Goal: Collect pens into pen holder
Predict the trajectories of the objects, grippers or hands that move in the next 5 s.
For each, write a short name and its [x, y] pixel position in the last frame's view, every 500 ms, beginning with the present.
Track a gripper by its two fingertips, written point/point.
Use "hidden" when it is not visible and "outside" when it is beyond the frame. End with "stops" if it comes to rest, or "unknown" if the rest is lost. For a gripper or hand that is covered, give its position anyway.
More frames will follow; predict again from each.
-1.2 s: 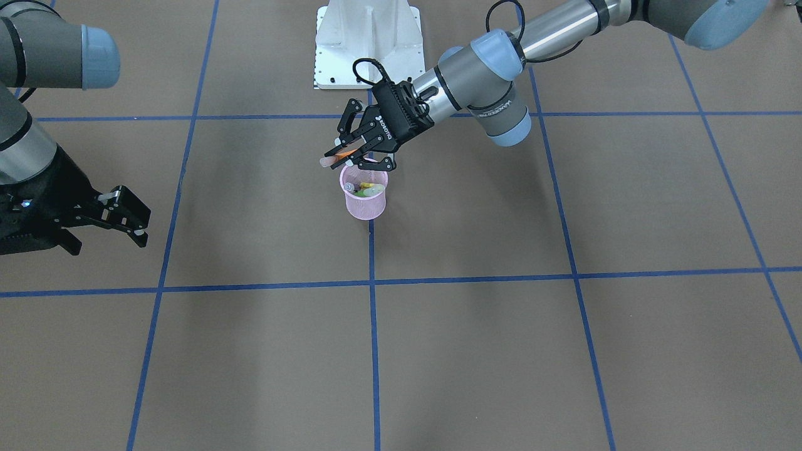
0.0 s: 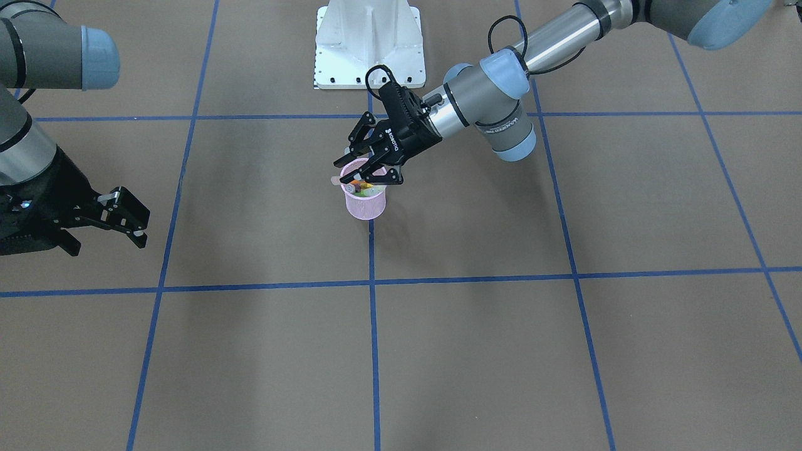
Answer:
robot's left gripper: [340, 180]/[335, 168] [352, 193]/[335, 151] [408, 238]/[384, 195] [549, 292]/[511, 250] [705, 313]/[655, 274] outside/[777, 256] outside outside outside outside outside
robot's right gripper: [143, 244]/[81, 252] [142, 244]/[80, 253] [76, 265]/[7, 277] outside outside outside outside outside outside outside outside

